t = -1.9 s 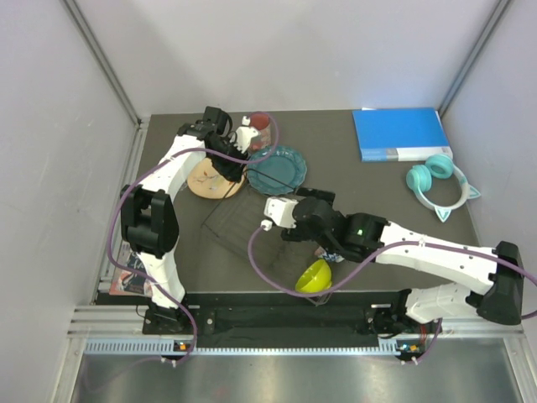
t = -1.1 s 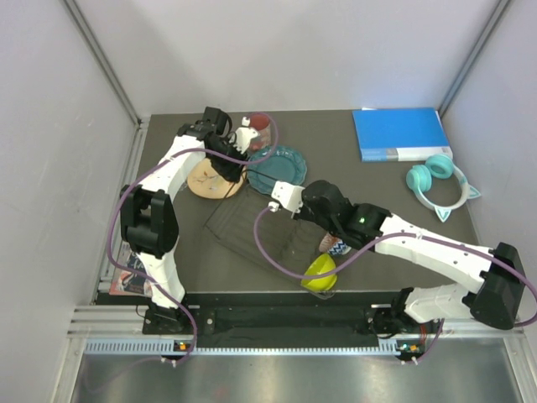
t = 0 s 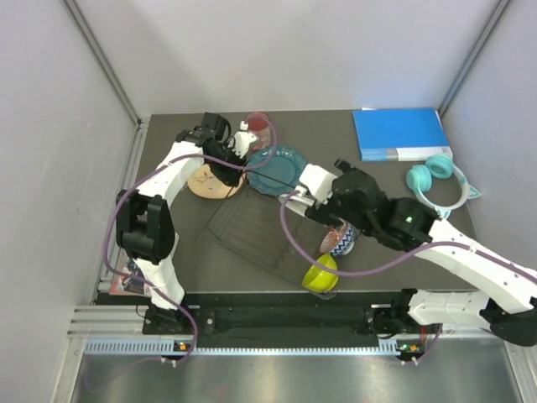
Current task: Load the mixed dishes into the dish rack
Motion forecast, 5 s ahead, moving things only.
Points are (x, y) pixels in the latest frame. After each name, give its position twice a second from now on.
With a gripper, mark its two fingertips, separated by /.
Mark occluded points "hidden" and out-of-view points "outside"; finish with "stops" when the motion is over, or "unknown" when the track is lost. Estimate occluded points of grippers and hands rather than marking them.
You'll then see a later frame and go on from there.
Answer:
blue and red patterned bowl: (337, 240) (337, 240) (337, 241) (337, 241) (339, 236) (342, 229) (343, 225) stops
lime green bowl: (321, 275) (321, 275) (320, 277) (320, 276) (325, 270) (332, 264) (339, 260) (343, 259) stops
robot's left gripper: (230, 179)/(236, 185) (215, 198)/(225, 205) (210, 214)/(219, 221) (210, 215)/(219, 222) (210, 216)/(219, 224) (211, 235)/(217, 243) (214, 249)/(218, 257) (218, 256)/(221, 266) (217, 227)/(221, 238) (213, 181)/(219, 192) (231, 157)/(238, 165)
robot's right gripper: (327, 206)/(346, 175) (347, 188)/(381, 176) (356, 225)/(388, 227) (358, 228)/(389, 230) (358, 221)/(388, 223) (355, 212)/(385, 214) (352, 206)/(381, 208) (348, 204)/(377, 206) (351, 202)/(381, 204) (360, 184)/(392, 187) (331, 151)/(354, 159)

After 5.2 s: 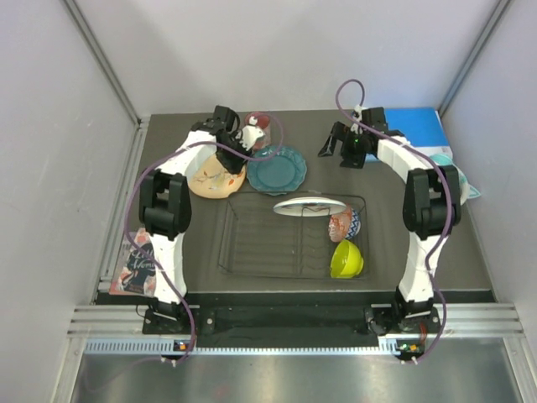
teal scalloped plate: (277, 170) (277, 170) (277, 170) (275, 170) (272, 170) (274, 169) (302, 157) (297, 163) (294, 168) stops
robot's left gripper: (232, 165)/(239, 173) (240, 159)/(246, 167) (244, 160)/(249, 168) (244, 160)/(250, 169) (241, 162)/(246, 170) (242, 162)/(248, 170) (246, 161)/(252, 169) (253, 164)/(257, 174) (252, 165)/(254, 175) (261, 164)/(262, 175) (259, 166)/(261, 176)
robot's right gripper: (319, 156)/(340, 165) (308, 146)/(326, 156) (291, 159)/(307, 167) (286, 163)/(296, 170) (286, 170)/(286, 170) (294, 168)/(294, 168) (322, 159)/(322, 159) (315, 168)/(315, 168) (312, 168)/(315, 171) (304, 161)/(315, 170) (300, 161)/(310, 168)

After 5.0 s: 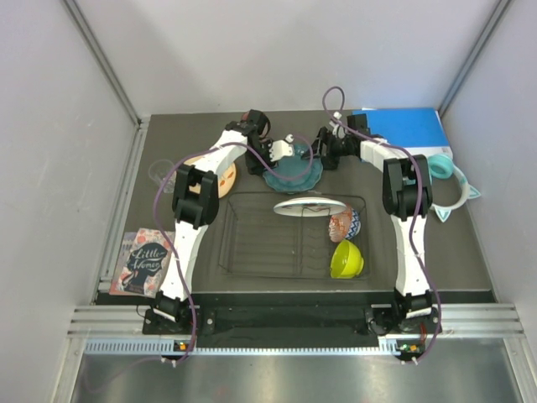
teal scalloped plate: (293, 169) (290, 167) (288, 167) (288, 163) (297, 140) (311, 130) (317, 159) (329, 196) (335, 217) (321, 230) (312, 229)
robot's left gripper: (260, 166)/(261, 176) (258, 168)/(261, 178) (254, 169)/(258, 179) (230, 145)/(238, 155) (217, 171)/(226, 179) (214, 171)/(223, 179) (207, 177)/(216, 185) (203, 181)/(213, 189) (201, 185)/(211, 192) (200, 187)/(211, 194) (201, 194)/(211, 201)
robot's right gripper: (300, 161)/(310, 168) (298, 161)/(306, 166) (302, 166)/(303, 166) (302, 167)/(302, 167) (316, 133)/(317, 133) (330, 121)/(331, 121) (347, 138)/(348, 138) (354, 188)/(355, 187) (357, 199)/(357, 199) (313, 233)/(313, 232) (316, 216)/(316, 215)

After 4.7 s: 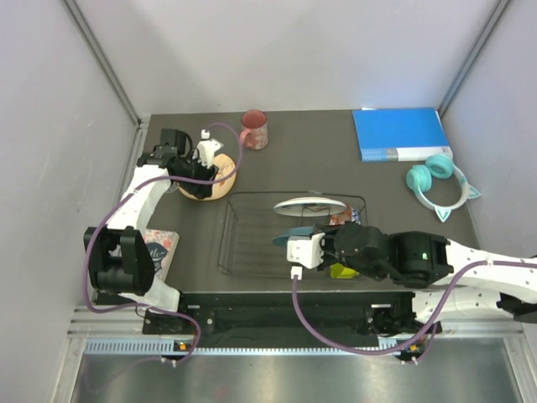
teal scalloped plate: (312, 236) (312, 223) (316, 231) (314, 229) (314, 225) (315, 223) (316, 224) (318, 225) stops
robot's left gripper: (200, 188)/(211, 195) (200, 194)/(211, 201) (201, 195)/(211, 202) (202, 201)/(212, 208) (202, 201)/(212, 208) (202, 201)/(212, 208) (202, 201)/(212, 208) (201, 200)/(210, 207) (201, 200)/(211, 206) (196, 168)/(207, 175) (193, 148)/(204, 152)
robot's right gripper: (315, 227)/(315, 226) (317, 216)/(317, 216) (318, 227)/(318, 226) (315, 221)/(315, 220) (318, 220)/(318, 220) (318, 217)/(318, 216) (317, 221)/(317, 220) (317, 223)/(318, 216) (319, 223)/(327, 192) (293, 174)/(320, 141) (298, 151)/(328, 128)

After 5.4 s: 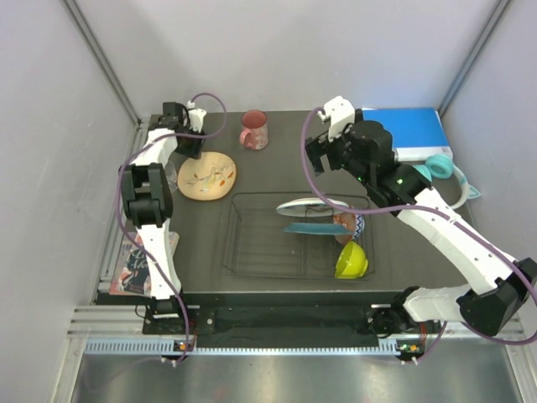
cream floral plate: (206, 176) (206, 176) (221, 180) (244, 186) (246, 186) (246, 186) (247, 186) (247, 186) (254, 183) (259, 181) (263, 179)
robot's left gripper: (189, 153)/(199, 157) (188, 161)/(197, 164) (206, 164)/(206, 164) (227, 168)/(227, 168) (228, 164)/(232, 166) (205, 148)/(219, 157) (201, 202)/(209, 216) (210, 193)/(217, 207) (216, 184)/(224, 197) (221, 182)/(229, 196) (223, 180)/(233, 192)
robot's right gripper: (309, 151)/(339, 133) (309, 149)/(340, 132) (302, 155)/(327, 146) (281, 162)/(297, 162) (275, 171)/(290, 172) (267, 173)/(281, 174) (266, 171)/(279, 173) (265, 171)/(278, 173) (262, 171)/(272, 174) (270, 172)/(274, 173) (269, 172)/(273, 174)

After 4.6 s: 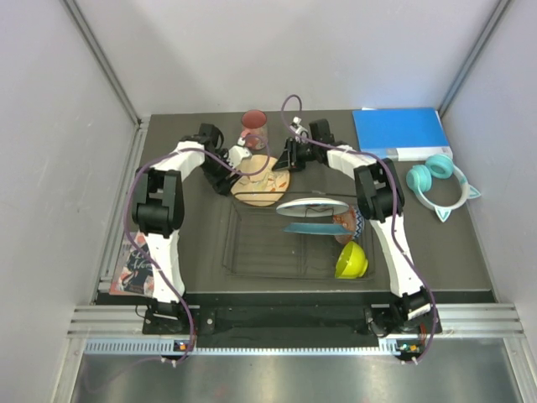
cream floral plate: (260, 181) (264, 179) (264, 180) (278, 145) (303, 155) (339, 212) (346, 230) (330, 240) (320, 249) (315, 252) (312, 254)
robot's left gripper: (221, 182)/(230, 195) (225, 178)/(234, 191) (223, 177)/(233, 189) (200, 143)/(220, 157) (186, 163)/(210, 175) (181, 171)/(206, 183) (181, 178)/(206, 189) (182, 182)/(207, 193) stops
robot's right gripper: (271, 172)/(274, 173) (269, 173)/(272, 175) (271, 176)/(272, 177) (276, 157)/(278, 158) (320, 111)/(322, 109) (362, 205)/(365, 201) (357, 217)/(359, 213) (339, 226)/(340, 221) (321, 241)/(322, 236) (321, 241)/(321, 237) (312, 249)/(311, 245)

